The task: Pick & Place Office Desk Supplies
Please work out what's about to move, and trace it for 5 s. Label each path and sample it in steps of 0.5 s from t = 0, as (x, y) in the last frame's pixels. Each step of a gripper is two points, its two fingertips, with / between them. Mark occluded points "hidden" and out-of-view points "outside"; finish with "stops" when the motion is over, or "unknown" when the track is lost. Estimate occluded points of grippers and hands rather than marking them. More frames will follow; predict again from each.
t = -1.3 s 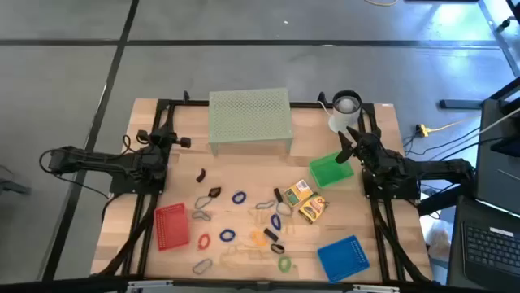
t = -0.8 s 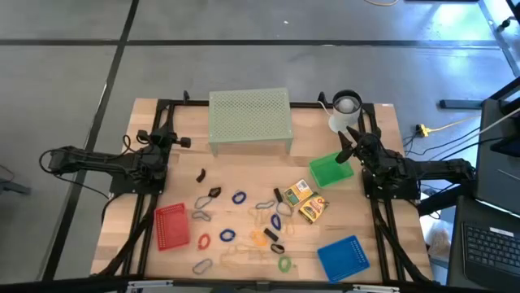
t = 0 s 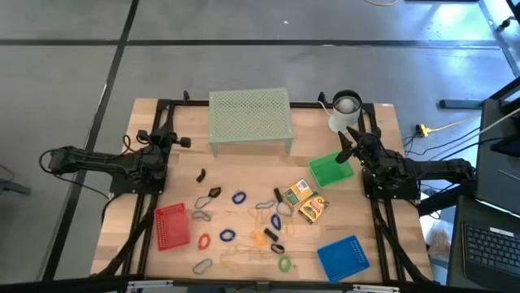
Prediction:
robot's left gripper: (171, 119)/(173, 119) (171, 119)/(173, 119) (171, 119)/(173, 119) (171, 119)/(173, 119) (172, 119)/(174, 120) (193, 127)/(194, 127) (207, 142)/(208, 143) (214, 147)/(215, 153) (231, 172)/(232, 179) (228, 186)/(229, 193) (205, 173)/(209, 179)

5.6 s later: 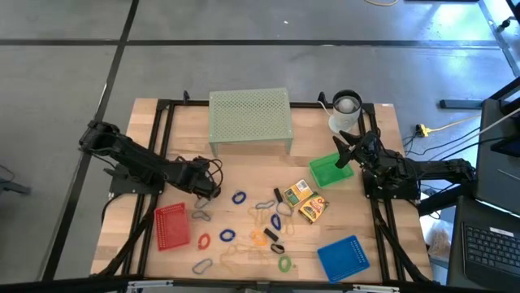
robot's left gripper: (196, 172)/(203, 178) (196, 175)/(201, 180) (200, 174)/(200, 174) (211, 172)/(211, 172) (218, 205)/(218, 205) (179, 218)/(179, 219) (167, 223)/(169, 225) (187, 206)/(191, 210) (207, 187)/(212, 194) (207, 190)/(213, 198) (214, 188)/(218, 193)

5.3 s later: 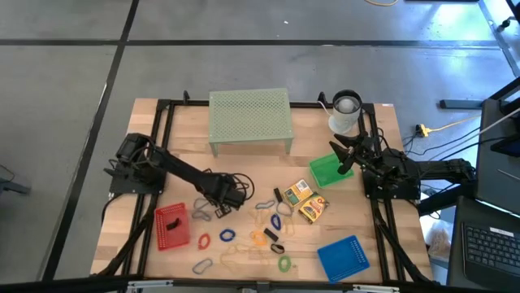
robot's left gripper: (214, 195)/(215, 195) (204, 195)/(204, 196) (188, 213)/(188, 214) (169, 223)/(170, 224) (168, 223)/(170, 225) (169, 222)/(172, 225) (168, 223)/(172, 226) (169, 222)/(177, 228) (204, 201)/(210, 211) (207, 208)/(209, 219) (204, 212)/(206, 223)

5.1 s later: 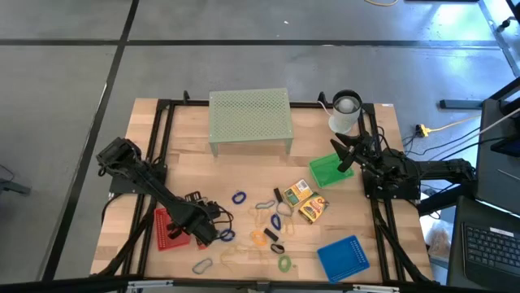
narrow gray hair tie: hidden hidden hidden hidden hidden (243, 206) (217, 216) hidden hidden hidden hidden
robot's left gripper: (204, 212)/(206, 222) (205, 214)/(206, 218) (222, 214)/(222, 214) (255, 204)/(255, 204) (265, 209)/(265, 209) (245, 204)/(245, 204) (220, 217)/(219, 218) (193, 227)/(193, 227) (175, 218)/(176, 218) (172, 219)/(175, 224) (195, 204)/(198, 211)

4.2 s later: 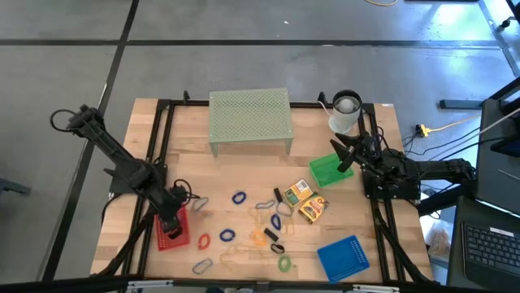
oval gray hair tie: (200, 203) hidden hidden hidden hidden hidden hidden (267, 206) (262, 204) (240, 208) (197, 221)
robot's left gripper: (171, 220)/(172, 222) (179, 215)/(182, 222) (197, 205)/(200, 212) (198, 197)/(202, 204) (203, 198)/(206, 203) (220, 198)/(220, 198) (267, 192)/(267, 193) (270, 200)/(270, 201) (265, 200)/(265, 201) (241, 203)/(242, 204) (201, 215)/(201, 216)

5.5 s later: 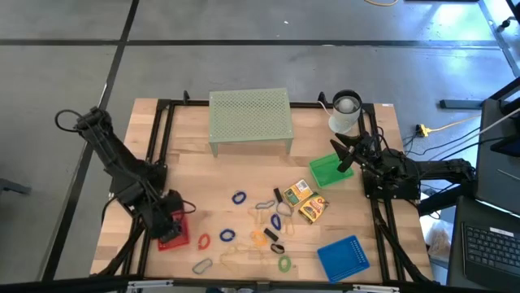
thin tan rubber band: (254, 214) (254, 214) (254, 214) (254, 214) (254, 214) hidden hidden hidden (264, 205) (260, 193) (236, 200)
robot's left gripper: (170, 223)/(170, 224) (171, 219)/(175, 224) (217, 203)/(218, 212) (243, 196)/(244, 207) (245, 206)/(245, 217) (257, 214)/(255, 224) (256, 218)/(253, 225) (255, 221)/(255, 221) (264, 203)/(264, 203) (259, 190)/(259, 190) (234, 201)/(234, 202)

